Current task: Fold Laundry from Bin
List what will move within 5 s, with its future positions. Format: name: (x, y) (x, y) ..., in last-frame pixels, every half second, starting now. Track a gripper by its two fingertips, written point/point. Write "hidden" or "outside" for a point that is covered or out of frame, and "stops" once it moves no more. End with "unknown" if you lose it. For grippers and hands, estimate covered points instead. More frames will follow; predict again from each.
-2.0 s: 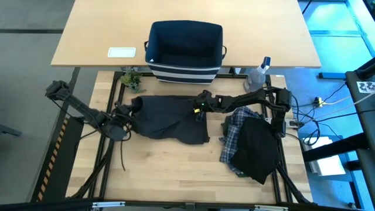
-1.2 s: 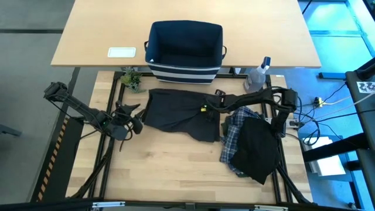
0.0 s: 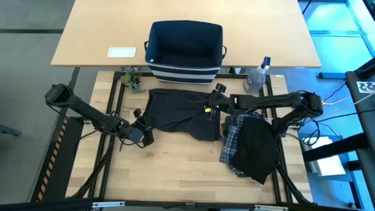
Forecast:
dark drawstring shorts: (184, 113) (184, 113) (184, 113) (183, 113) (184, 113) (186, 114) (186, 114) (186, 115) (187, 119) (183, 131) (180, 136)
robot's left gripper: (156, 120)/(158, 125) (157, 117)/(159, 123) (157, 118)/(159, 124) (153, 119)/(155, 123) (150, 119)/(151, 120) (154, 117)/(155, 119) (155, 111)/(155, 112) (157, 105)/(157, 105) (157, 116)/(157, 116) (157, 143)/(157, 143) (156, 145)/(156, 145)
robot's right gripper: (203, 102)/(206, 95) (197, 122)/(197, 116) (200, 136)/(200, 135) (209, 134)/(209, 134) (216, 137)/(216, 137) (212, 136)/(212, 136) (193, 129)/(193, 129) (206, 124)/(206, 124) (215, 115)/(215, 115) (206, 106)/(206, 106) (210, 108)/(210, 108)

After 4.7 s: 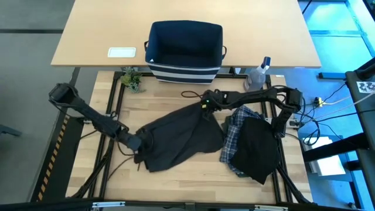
dark drawstring shorts: (181, 137) (180, 136) (178, 134) (177, 132) (180, 131) (181, 130) stops
robot's left gripper: (153, 152)/(153, 152) (157, 135)/(157, 135) (153, 125)/(153, 125) (147, 137)/(147, 137) (157, 151)/(157, 151) (156, 138)/(156, 138) (153, 143)/(153, 143) (161, 152)/(161, 152) (164, 152)/(164, 152) (168, 161)/(168, 161) (167, 160)/(163, 165)
robot's right gripper: (205, 106)/(205, 106) (210, 114)/(210, 114) (209, 139)/(209, 139) (209, 125)/(209, 125) (204, 107)/(204, 107) (205, 118)/(205, 118) (210, 121)/(210, 121) (206, 110)/(206, 110) (203, 123)/(203, 123) (198, 139)/(198, 139) (192, 151)/(192, 146)

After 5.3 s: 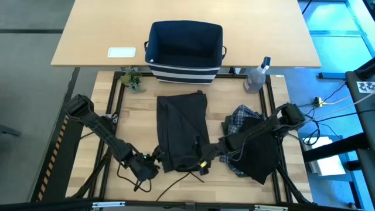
robot's left gripper: (165, 162)/(160, 168) (167, 159)/(162, 166) (169, 160)/(164, 167) (174, 158)/(170, 164) (175, 157)/(172, 164) (177, 160)/(175, 168) (171, 163)/(168, 171) (171, 162)/(168, 168) (171, 161)/(169, 167) (174, 154)/(174, 161) (177, 154)/(176, 162)
robot's right gripper: (186, 160)/(185, 154) (181, 167)/(179, 157) (179, 161)/(178, 154) (175, 158)/(175, 158) (175, 154)/(175, 154) (175, 158)/(175, 157) (176, 157)/(176, 157) (175, 155)/(175, 154) (175, 152)/(175, 151) (175, 156)/(175, 155) (173, 159)/(173, 159)

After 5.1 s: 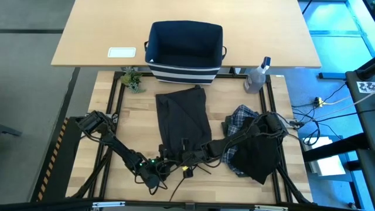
dark drawstring shorts: (183, 125) (183, 125) (183, 125) (183, 126) (183, 126) (183, 125) (182, 124) (180, 123) (177, 130) (177, 138) (175, 133)
robot's left gripper: (177, 154)/(176, 161) (177, 158)/(177, 159) (177, 156)/(177, 157) (177, 156)/(177, 156) (177, 151)/(177, 152) (177, 149)/(178, 150) (178, 149)/(178, 150) (177, 148)/(177, 149) (172, 155)/(172, 156) (163, 161)/(163, 162) (153, 143)/(154, 143)
robot's right gripper: (174, 160)/(173, 159) (177, 165)/(176, 162) (187, 147)/(186, 140) (209, 142)/(210, 135) (212, 160)/(210, 154) (208, 162)/(206, 153) (205, 157)/(202, 147) (203, 153)/(202, 149) (204, 153)/(204, 152) (203, 156)/(203, 155) (190, 128)/(190, 127)

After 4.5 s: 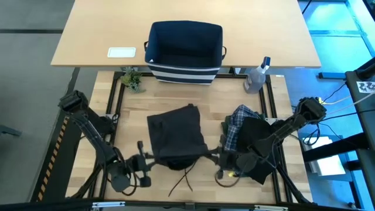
dark drawstring shorts: (177, 138) (175, 133) (172, 127) (170, 123) (169, 131) (173, 152) (176, 142) (179, 137) (187, 135) (198, 132) (196, 132)
robot's left gripper: (163, 161)/(163, 162) (153, 143)/(154, 143) (157, 150)/(157, 151) (158, 141)/(158, 142) (156, 153)/(156, 154) (161, 186)/(161, 187) (153, 143)/(154, 144) (158, 134)/(159, 135) (164, 132)/(164, 133) (163, 125)/(165, 128) (169, 126)/(170, 131)
robot's right gripper: (203, 156)/(203, 155) (190, 128)/(190, 127) (192, 137)/(192, 136) (194, 129)/(194, 128) (189, 143)/(189, 142) (197, 173)/(197, 172) (187, 133)/(187, 132) (190, 126)/(190, 125) (201, 127)/(201, 126) (216, 124)/(217, 124) (213, 123)/(213, 123)

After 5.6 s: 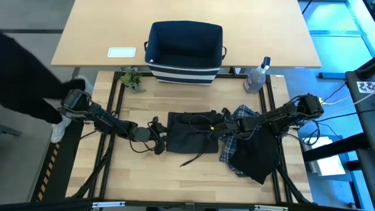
dark drawstring shorts: (193, 132) (193, 132) (193, 132) (193, 132) (194, 132) (195, 128) (194, 130) (192, 139) (190, 147) (188, 154) (186, 159)
navy striped fabric bin: (185, 52) (185, 52) (185, 52) (185, 52) (185, 52) (185, 52) (185, 52) (185, 52) (185, 53) (186, 64) (181, 88)
robot's left gripper: (174, 132)/(175, 136) (174, 140)/(174, 145) (177, 147)/(176, 153) (186, 150)/(184, 158) (188, 141)/(185, 152) (186, 138)/(185, 145) (184, 145)/(184, 145) (179, 162)/(179, 163) (178, 163)/(178, 163) (176, 169)/(176, 169) (174, 173)/(174, 174)
robot's right gripper: (206, 123)/(209, 118) (199, 136)/(202, 125) (204, 156)/(204, 145) (202, 152)/(202, 140) (201, 148)/(202, 137) (201, 144)/(203, 133) (202, 122)/(207, 111) (196, 78)/(202, 67) (200, 76)/(203, 66) (201, 91)/(201, 90) (202, 116)/(202, 116)

